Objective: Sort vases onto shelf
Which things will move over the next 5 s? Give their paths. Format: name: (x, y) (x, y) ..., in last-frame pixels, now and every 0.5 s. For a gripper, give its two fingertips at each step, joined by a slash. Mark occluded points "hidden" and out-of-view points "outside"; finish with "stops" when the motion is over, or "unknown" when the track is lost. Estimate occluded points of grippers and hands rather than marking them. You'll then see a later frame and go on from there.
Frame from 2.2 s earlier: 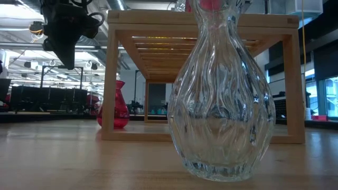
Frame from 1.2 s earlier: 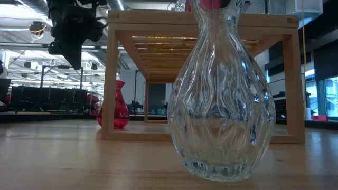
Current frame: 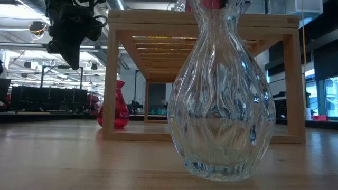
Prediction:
red round glass vase: (114, 105) (114, 105) (114, 105) (114, 105) (112, 104) (109, 75) (109, 14) (133, 1) (133, 2) (138, 3) (139, 3)
robot's left gripper: (76, 69)/(76, 69) (76, 69)/(76, 69) (76, 69)/(76, 69) (99, 74)/(102, 70) (101, 99)/(110, 90) (85, 82)/(86, 81) outside outside outside outside (108, 8)/(110, 6)
robot's right gripper: (211, 28)/(209, 30) (210, 27)/(209, 29) outside outside/(238, 0) outside outside (257, 10)/(257, 14) (264, 17)/(263, 22) (271, 10)/(270, 14) (273, 8)/(272, 12) (269, 14)/(269, 18)

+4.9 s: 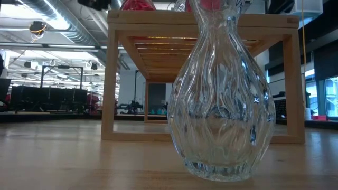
red round glass vase: (138, 3) (144, 3) (150, 3) stops
robot's left gripper: (104, 6)/(106, 2) (113, 20)/(114, 19) (129, 13)/(129, 13) outside outside outside outside outside outside outside outside
robot's right gripper: (270, 12)/(270, 16) (273, 21)/(272, 25) (273, 22)/(273, 26) (268, 20)/(267, 24) (262, 18)/(261, 22) (262, 18)/(262, 22) (262, 18)/(262, 22) outside outside outside outside

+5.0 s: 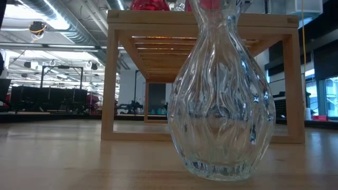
red ribbed glass vase: hidden hidden hidden hidden hidden (248, 3) (250, 5) (239, 5) stops
robot's left gripper: outside outside outside outside outside outside (118, 9)/(121, 6) (120, 9)/(123, 5) (120, 8)/(123, 4) (85, 2)/outside outside
robot's right gripper: outside outside outside outside outside outside outside/(218, 3) outside/(215, 13) outside outside outside

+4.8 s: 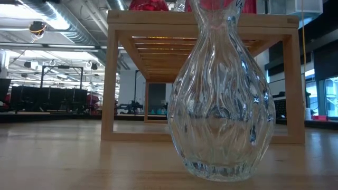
robot's left gripper: (44, 0)/outside outside outside outside outside (136, 3)/(138, 0) (140, 17)/(144, 10) (143, 14)/(150, 2) (111, 27)/(117, 20) (127, 29)/(134, 20) (109, 32)/(115, 25)

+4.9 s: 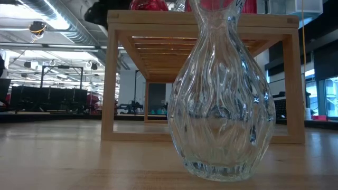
clear textured glass vase: (221, 90) (221, 90) (221, 90) (221, 90) (178, 45) hidden hidden hidden hidden hidden hidden
robot's left gripper: (113, 33)/(119, 26) (59, 21)/(62, 11) outside outside outside outside outside outside outside outside outside
robot's right gripper: outside outside outside (241, 12)/(221, 49) outside outside outside outside (205, 2)/(206, 6) (208, 17)/(208, 20) (209, 16)/(209, 21)

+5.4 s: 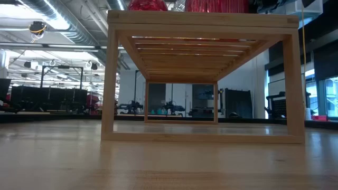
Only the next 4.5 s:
robot's left gripper: outside outside outside outside outside (87, 26)/(85, 14) (88, 53)/(86, 44) (89, 52)/(86, 47) stops
robot's right gripper: (208, 10)/(208, 17) (211, 3)/(211, 16) outside outside outside/(283, 5) (272, 16)/(270, 31) (262, 55)/(261, 66) (264, 67)/(261, 75) stops

